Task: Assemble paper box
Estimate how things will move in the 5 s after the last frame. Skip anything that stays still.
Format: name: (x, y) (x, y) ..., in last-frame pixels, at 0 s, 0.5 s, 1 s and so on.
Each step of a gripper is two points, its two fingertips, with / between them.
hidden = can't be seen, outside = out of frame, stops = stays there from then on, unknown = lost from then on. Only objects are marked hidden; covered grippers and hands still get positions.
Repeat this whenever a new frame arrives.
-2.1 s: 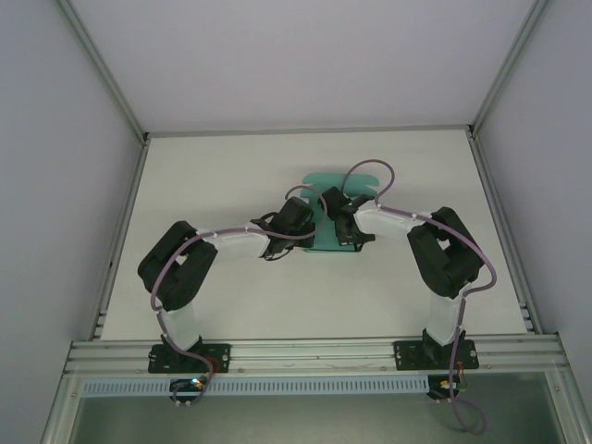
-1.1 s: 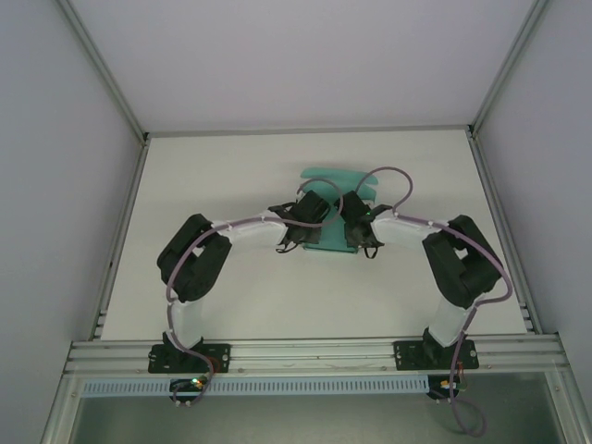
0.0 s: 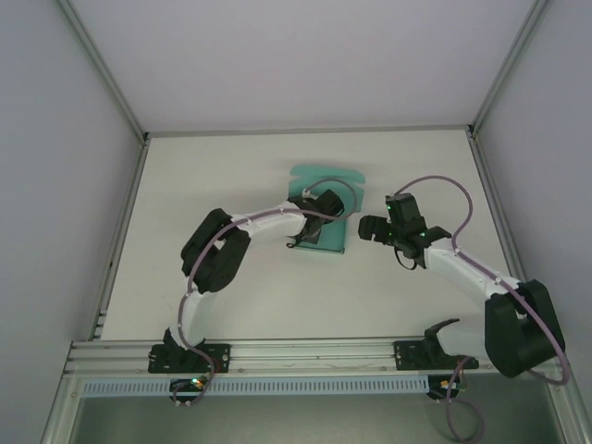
teal paper box: (325, 209) (324, 210) (321, 214) (321, 214) (319, 213) (317, 211) (315, 209) (315, 210) (312, 211) (307, 213) (303, 216)
robot's left gripper: (284, 221)/(284, 221) (279, 222)/(288, 226) (275, 214)/(299, 222) (262, 223)/(282, 227) (278, 227)/(278, 227) (280, 226)/(280, 226) (281, 223)/(282, 223) (279, 222)/(283, 224) (280, 224)/(280, 224) (261, 226)/(278, 233) (241, 226)/(274, 233)
robot's right gripper: (365, 222)/(392, 226) (370, 221)/(398, 224) (368, 220)/(396, 223) (361, 220)/(389, 220) (350, 223)/(376, 221) (335, 200)/(337, 198) (335, 199)/(335, 199) (335, 199)/(335, 199) (335, 201)/(335, 201) (330, 201)/(330, 201) (323, 207)/(323, 207)

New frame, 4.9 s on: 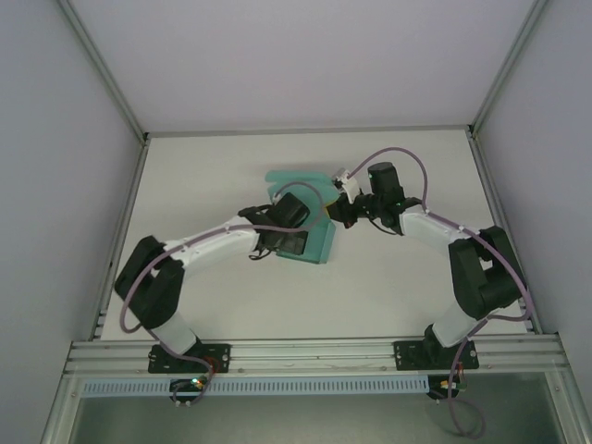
teal paper box: (303, 216) (301, 219) (300, 219) (304, 216) (304, 215) (303, 217) (302, 216) (298, 222) (291, 224) (290, 231) (290, 231)
robot's left gripper: (248, 224)/(280, 233) (241, 238)/(268, 239) (261, 238)/(265, 239) (269, 228)/(270, 228) (269, 227)/(270, 227) (264, 232)/(266, 232) (263, 227)/(267, 227) (248, 226)/(275, 230) (215, 235)/(249, 233) (197, 234)/(231, 229) (224, 192)/(250, 206)
robot's right gripper: (324, 205)/(324, 205) (321, 208)/(321, 208) (319, 210)/(319, 210) (322, 207)/(322, 207) (324, 208)/(324, 208) (323, 211)/(323, 211) (323, 208)/(323, 208) (319, 215)/(319, 215) (308, 211)/(308, 210) (304, 212)/(308, 197) (317, 210)/(323, 191)

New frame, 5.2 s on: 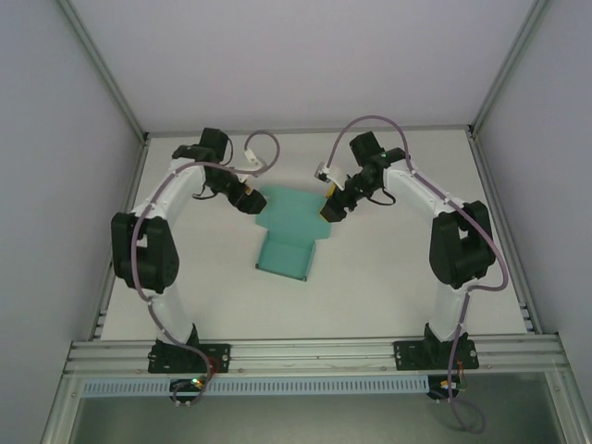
teal paper box: (290, 231) (293, 233) (297, 222) (299, 211) (303, 208) (305, 215) (311, 228) (304, 234) (297, 240) (294, 242) (291, 240)
robot's left gripper: (236, 196)/(252, 212) (248, 212)/(251, 216) (252, 206)/(252, 206) (258, 184)/(259, 184) (266, 185)/(267, 185) (267, 196)/(267, 196) (271, 210)/(271, 210) (269, 240)/(275, 241) (240, 240)/(275, 243) (206, 243)/(236, 228) (241, 238)/(261, 228)
robot's right gripper: (320, 213)/(325, 198) (323, 215)/(325, 211) (325, 206)/(325, 206) (329, 186)/(329, 186) (329, 188)/(329, 188) (327, 194)/(327, 194) (332, 211)/(332, 211) (326, 227)/(326, 227) (322, 233)/(322, 233) (317, 240)/(317, 240) (317, 248)/(320, 246)

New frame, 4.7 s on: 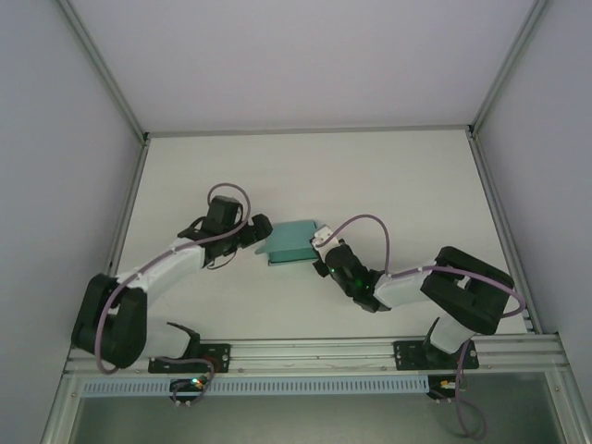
teal paper box: (292, 242) (292, 239) (291, 235) (289, 230) (294, 228) (306, 225) (338, 218) (337, 222) (332, 222) (324, 221) (308, 228)
robot's left gripper: (223, 239)/(251, 226) (250, 233)/(263, 226) (253, 228)/(258, 225) (252, 226)/(255, 223) (253, 224)/(255, 221) (253, 203)/(285, 207) (285, 212)/(294, 243) (289, 208)/(297, 240) (295, 212)/(299, 229) (289, 214)/(292, 227) (265, 228)/(268, 241)
robot's right gripper: (317, 240)/(317, 240) (319, 257)/(328, 249) (322, 252)/(349, 234) (302, 223)/(324, 221) (292, 228)/(301, 231) (316, 217)/(321, 221) (349, 215)/(352, 223) (348, 216)/(351, 227) (345, 218)/(348, 229) (347, 205)/(355, 232) (365, 196)/(386, 190)

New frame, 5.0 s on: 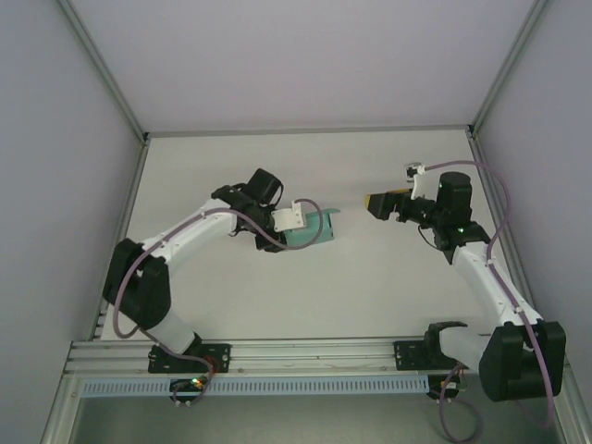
teal paper box: (308, 228) (302, 241) (305, 242) (306, 242) (307, 242) (306, 243) (305, 243) (304, 245) (304, 247) stops
robot's left gripper: (266, 228)/(268, 241) (264, 239)/(266, 251) (266, 238)/(268, 251) (267, 239)/(269, 251) (268, 237)/(270, 250) (268, 235)/(271, 250) (270, 232)/(274, 248) (267, 214)/(280, 245) (243, 218)/(262, 231) (244, 221)/(263, 230) (245, 226)/(258, 231)
robot's right gripper: (366, 196)/(386, 190) (331, 219)/(343, 200) (325, 225)/(333, 209) (331, 220)/(334, 216) (330, 223)/(330, 223) (329, 224)/(329, 224) (328, 227)/(328, 227) (330, 229)/(330, 229) (331, 230)/(331, 230) (331, 231)/(331, 231) (327, 235)/(327, 235)

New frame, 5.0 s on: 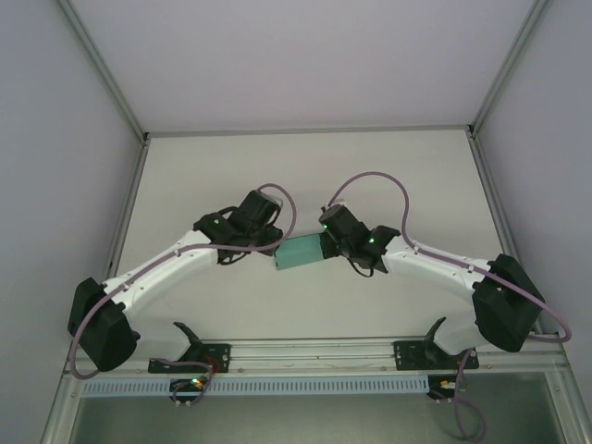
robot's right gripper: (327, 235)/(327, 235) (325, 234)/(325, 234) (325, 234)/(325, 234) (325, 235)/(325, 235) (323, 235)/(323, 235) (322, 236)/(322, 236) (321, 235)/(321, 235) (320, 235)/(320, 235) (317, 239)/(326, 236) (308, 230)/(331, 220) (317, 225)/(333, 220)

